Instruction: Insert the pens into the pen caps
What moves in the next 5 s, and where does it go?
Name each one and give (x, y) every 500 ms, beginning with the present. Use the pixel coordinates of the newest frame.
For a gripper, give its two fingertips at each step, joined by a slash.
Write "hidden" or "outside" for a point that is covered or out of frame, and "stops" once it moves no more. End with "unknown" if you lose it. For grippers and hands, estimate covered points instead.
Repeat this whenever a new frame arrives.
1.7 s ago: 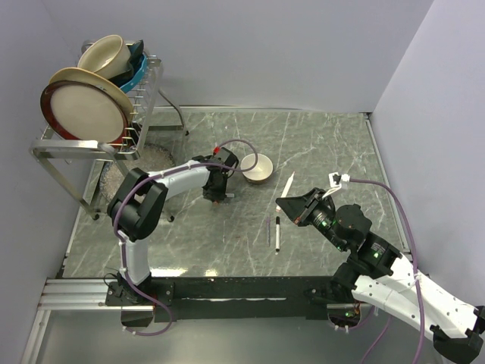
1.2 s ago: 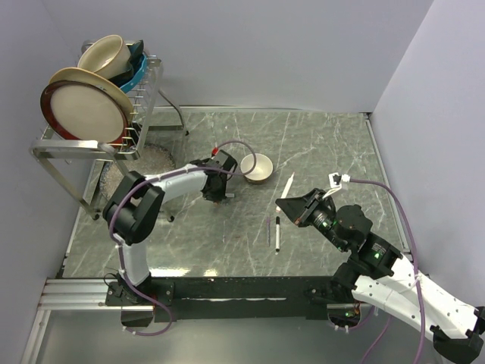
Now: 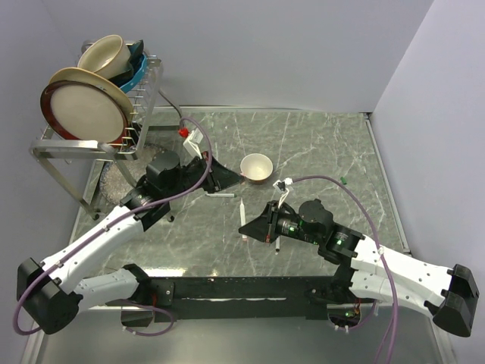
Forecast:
white pen with orange tip: (243, 219) (243, 216) (244, 213) (248, 211) (253, 204) (252, 202) (248, 203) (248, 203) (248, 205) (248, 210) (248, 214)
orange pen cap: (242, 178) (244, 184) (245, 190) (247, 191) (253, 183) (252, 182) (248, 183) (248, 183) (248, 185) (246, 189) (246, 192)
robot's left gripper: (243, 178)/(243, 178) (243, 183)/(243, 183) (245, 188)/(245, 188) (248, 192)/(248, 192) (250, 198)/(253, 199) (251, 198)/(256, 201) (253, 198)/(254, 198) (254, 200)/(255, 200) (250, 194)/(256, 201) (249, 187)/(256, 197) (249, 187)/(255, 196)
robot's right gripper: (240, 229)/(241, 229) (240, 226)/(241, 226) (240, 223)/(241, 222) (244, 222)/(245, 221) (250, 211)/(251, 211) (248, 212)/(249, 212) (244, 215)/(245, 214) (238, 214)/(241, 212) (238, 215)/(239, 214) (238, 221)/(239, 220) (239, 225)/(239, 224)

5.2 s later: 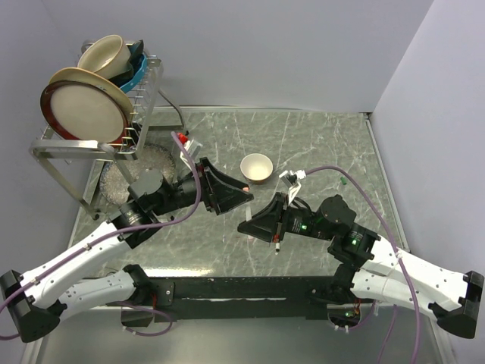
white pen with orange tip: (249, 215) (248, 217) (248, 215) (247, 211) (249, 210) (250, 208) (247, 203) (246, 202) (253, 202) (246, 222) (251, 225)
orange pen cap: (246, 193) (246, 196) (246, 193) (243, 189) (243, 189) (243, 188) (239, 184) (235, 184) (246, 184) (244, 204) (250, 209)
robot's left gripper: (248, 186)/(253, 195) (251, 190)/(251, 190) (250, 188)/(250, 188) (247, 186)/(247, 186) (248, 184)/(248, 184) (249, 184)/(249, 185) (245, 182)/(245, 182) (239, 180)/(239, 180) (248, 180)/(249, 180) (246, 198)/(246, 198) (256, 206)/(256, 205)
robot's right gripper: (238, 227)/(239, 225) (238, 226)/(238, 225) (240, 222)/(241, 220) (240, 219)/(241, 218) (245, 216)/(246, 214) (243, 217)/(243, 216) (242, 211)/(243, 210) (239, 208)/(240, 207) (243, 201)/(245, 199) (261, 200)/(272, 191) (285, 180)/(303, 176)

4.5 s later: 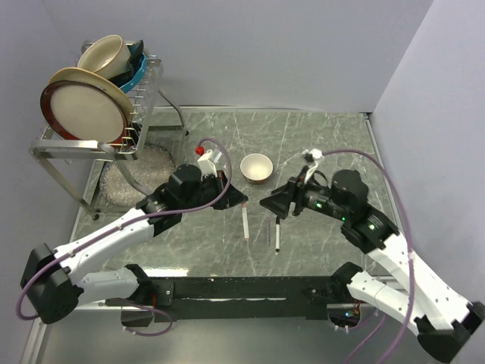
white pen with orange tip: (246, 222) (251, 225) (257, 228) stops
orange pen cap: (244, 204) (250, 209) (256, 213) stops
white pen with green tip: hidden hidden hidden (221, 195) (221, 195) (221, 195) (221, 193) (225, 196) (237, 200) (248, 197) (254, 200)
robot's left gripper: (246, 198)/(246, 198) (256, 206)/(256, 205) (255, 210)/(261, 210) (242, 184)/(252, 180) (223, 184)/(229, 176) (220, 195)/(224, 188) (221, 198)/(224, 193) (225, 201)/(225, 200) (231, 203)/(232, 203) (248, 198)/(248, 198) (255, 204)/(255, 204)
robot's right gripper: (261, 200)/(272, 191) (285, 180)/(303, 176) (293, 175)/(312, 174) (297, 175)/(316, 175) (301, 176)/(319, 176) (302, 176)/(319, 176) (302, 176)/(320, 176) (299, 178)/(315, 178) (290, 179)/(303, 183) (267, 184)/(279, 187) (255, 185)/(265, 187)

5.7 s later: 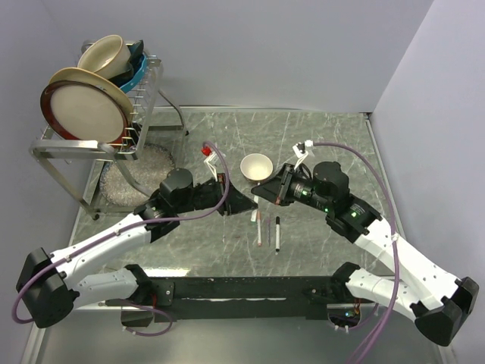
white pen with green tip: (255, 202) (258, 198) (254, 196) (233, 180) (233, 193) (234, 197) (234, 196) (229, 193) (227, 195) (227, 197) (244, 212)
green pen cap: hidden hidden hidden hidden (343, 180) (343, 180) (342, 181) (326, 187) (297, 209) (290, 209) (283, 194)
robot's left gripper: (256, 204)/(257, 205) (258, 207)/(259, 209) (255, 206)/(255, 206) (234, 185)/(235, 186) (232, 203)/(232, 203) (234, 206)/(234, 206) (233, 204)/(233, 205) (228, 200)/(228, 200) (226, 202)/(226, 202) (227, 205)/(227, 205) (245, 221)/(246, 221)
robot's right gripper: (254, 190)/(254, 190) (256, 185)/(256, 185) (259, 183)/(266, 181) (300, 163)/(316, 167) (337, 172)/(349, 176) (340, 174)/(352, 177) (341, 179)/(347, 180) (324, 186)/(326, 186) (293, 209)/(295, 210) (290, 209)/(292, 209) (282, 188)/(284, 188)

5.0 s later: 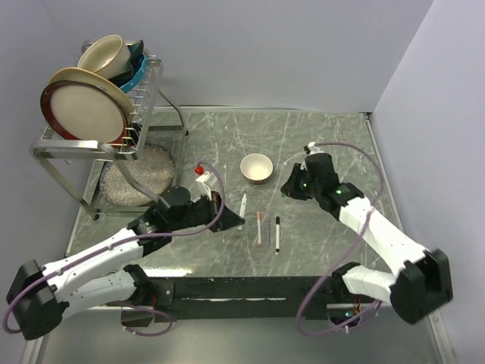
white pen with green tip: (242, 212) (262, 216) (268, 210) stops
green pen cap: (283, 194) (275, 187) (273, 188) (273, 188) (274, 187) (275, 187) (277, 189) (277, 190) (277, 189) (276, 190) (274, 196)
robot's left gripper: (243, 220)/(243, 220) (262, 226)/(262, 227) (268, 219)/(268, 219) stops
robot's right gripper: (283, 189)/(285, 189) (276, 179)/(278, 179) (273, 182)/(274, 183) (274, 182)/(275, 182) (275, 181)/(277, 182) (276, 180)/(277, 180) (278, 184)/(279, 184) (278, 184)/(279, 184) (277, 183)/(279, 183) (277, 184)/(278, 184) (275, 190)/(276, 190)

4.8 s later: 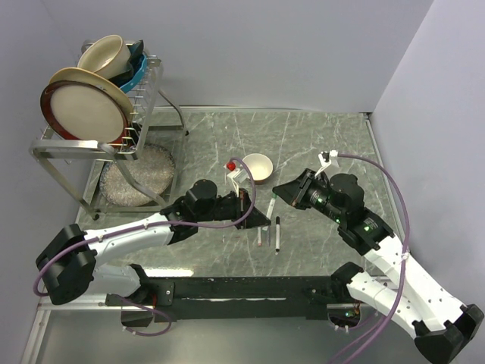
white pen with green tip: (270, 212) (269, 216) (264, 204) (253, 200) (251, 203) (247, 203) (247, 208) (249, 212) (251, 215) stops
green pen cap: (274, 194) (274, 199) (268, 184) (256, 181) hidden hidden (249, 193) (251, 196) (255, 199) stops
robot's left gripper: (270, 221)/(270, 221) (268, 223)/(269, 223) (265, 213)/(265, 213) (254, 210)/(254, 210) (252, 213)/(252, 214) (248, 215)/(248, 215) (248, 216)/(248, 216) (251, 220)/(251, 220) (247, 219)/(247, 220) (250, 223)/(251, 223) (248, 223)/(248, 224)
robot's right gripper: (274, 189)/(276, 189) (275, 194)/(276, 194) (268, 199)/(273, 196) (266, 179)/(272, 172) (240, 176)/(247, 170) (238, 178)/(245, 173) (239, 179)/(240, 178) (243, 186)/(245, 185) (248, 191)/(250, 191) (250, 193)/(251, 192) (245, 195)/(246, 194)

